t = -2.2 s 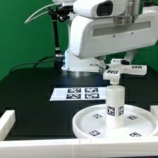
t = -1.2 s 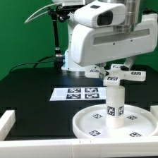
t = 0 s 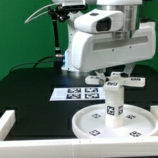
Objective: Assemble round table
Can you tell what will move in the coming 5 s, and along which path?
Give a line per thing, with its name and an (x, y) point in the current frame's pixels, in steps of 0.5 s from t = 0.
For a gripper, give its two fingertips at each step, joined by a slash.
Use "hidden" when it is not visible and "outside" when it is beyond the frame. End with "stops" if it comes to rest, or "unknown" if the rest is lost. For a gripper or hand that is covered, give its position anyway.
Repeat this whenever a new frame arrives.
gripper: (107, 85)/(123, 81) (107, 85)/(123, 81) (104, 85)/(121, 82) (103, 85)/(124, 83) (108, 83)/(126, 85) (109, 83)/(124, 87) (113, 82)/(121, 87) (116, 82)/(117, 88) (116, 77)/(118, 85) (118, 68)/(123, 74) (114, 70)/(134, 74)

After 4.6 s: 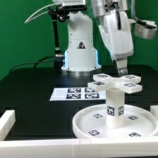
gripper: (118, 68)/(123, 74) (113, 70)/(134, 74) (108, 73)/(137, 72) (106, 74)/(135, 70) (108, 77)/(128, 70) (110, 78)/(123, 70) (115, 81)/(114, 74) (114, 82)/(114, 75) (113, 85)/(115, 77) (113, 86)/(116, 78) (112, 87)/(115, 80)

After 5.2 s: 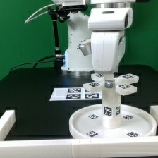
white cross-shaped table base: (112, 83) (111, 83) (114, 83) (116, 83) (116, 84) (116, 84) (116, 84) (116, 83) (115, 84) (115, 84) (115, 85)
white cylindrical table leg: (112, 107) (112, 107) (113, 107) (115, 107) stops
gripper: (110, 86)/(113, 80) (110, 86)/(113, 81) (104, 86)/(117, 81) (106, 84)/(125, 82) (106, 84)/(126, 83) (107, 83)/(125, 84) (108, 82)/(124, 85) (111, 82)/(119, 86) (116, 82)/(114, 86) (118, 81)/(111, 87) (120, 67)/(115, 73)

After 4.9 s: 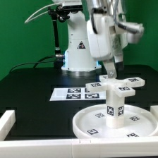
white cross-shaped table base: (115, 85) (115, 85) (115, 85) (115, 85) (115, 85) (115, 85) (115, 85) (115, 85) (115, 85) (113, 85) (111, 85)
white cylindrical table leg: (115, 107) (115, 107) (115, 107) (115, 107) (115, 107) (115, 107) (115, 107) (115, 107) (115, 107) (112, 107) (111, 107)
white round tabletop: (115, 123) (115, 123) (115, 123) (115, 123) (115, 123) (115, 123) (115, 123) (115, 123) (115, 123) (113, 124) (111, 124)
gripper: (120, 71)/(114, 77) (118, 69)/(118, 75) (114, 71)/(134, 74) (110, 73)/(136, 73) (107, 77)/(137, 73) (106, 81)/(130, 73) (107, 83)/(123, 73) (110, 87)/(120, 77) (109, 90)/(119, 80) (107, 92)/(117, 83) (107, 91)/(115, 83)

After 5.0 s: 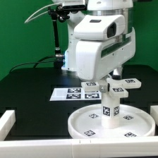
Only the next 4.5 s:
white cross-shaped table base: (111, 85) (111, 85) (113, 85) (115, 85) stops
white cylindrical table leg: (111, 107) (111, 107) (113, 107) (115, 107) stops
white round tabletop: (111, 124) (112, 123) (113, 123) (115, 123) stops
gripper: (107, 91)/(115, 83) (103, 89)/(119, 84) (103, 88)/(123, 85) (107, 86)/(126, 87) (109, 85)/(124, 88) (111, 85)/(122, 89) (115, 85)/(117, 90) (117, 84)/(115, 90) (119, 84)/(112, 89) (123, 73)/(114, 79)

